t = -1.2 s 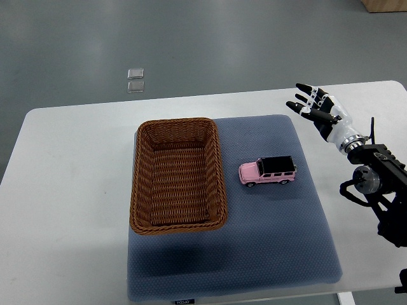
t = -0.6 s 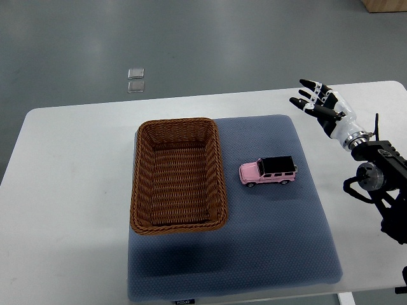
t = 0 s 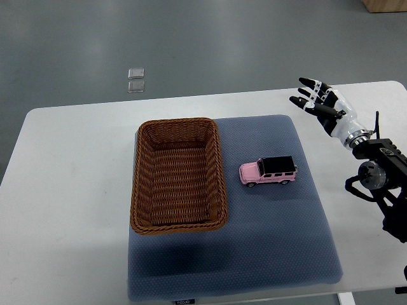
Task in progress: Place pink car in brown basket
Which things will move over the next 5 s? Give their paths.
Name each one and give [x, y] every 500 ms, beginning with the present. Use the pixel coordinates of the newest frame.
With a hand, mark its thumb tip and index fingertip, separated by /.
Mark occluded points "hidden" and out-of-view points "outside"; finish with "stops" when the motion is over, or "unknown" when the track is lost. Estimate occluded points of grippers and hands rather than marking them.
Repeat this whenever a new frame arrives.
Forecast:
pink toy car: [268, 171] [268, 171] [268, 171] [268, 171] [268, 171] [268, 173] [268, 173] [275, 151] [255, 118] [192, 152] [173, 169]
white and black robot hand: [290, 98]/[300, 79] [291, 97]/[299, 76] [287, 100]/[293, 78] [268, 152]/[256, 121] [281, 180]/[261, 154] [281, 184]/[263, 161] [277, 177]/[263, 163] [284, 155]/[271, 139] [267, 123]/[252, 104] [204, 154]/[186, 138] [188, 165]/[168, 146]

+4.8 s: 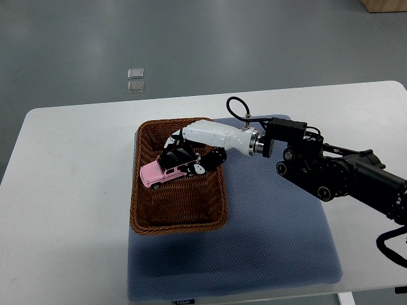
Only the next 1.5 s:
pink toy car: [170, 168] [177, 171] stops
white and black robot hand: [182, 169]/[163, 153] [197, 160]/[176, 136] [244, 115]/[241, 88] [286, 93]/[295, 71]

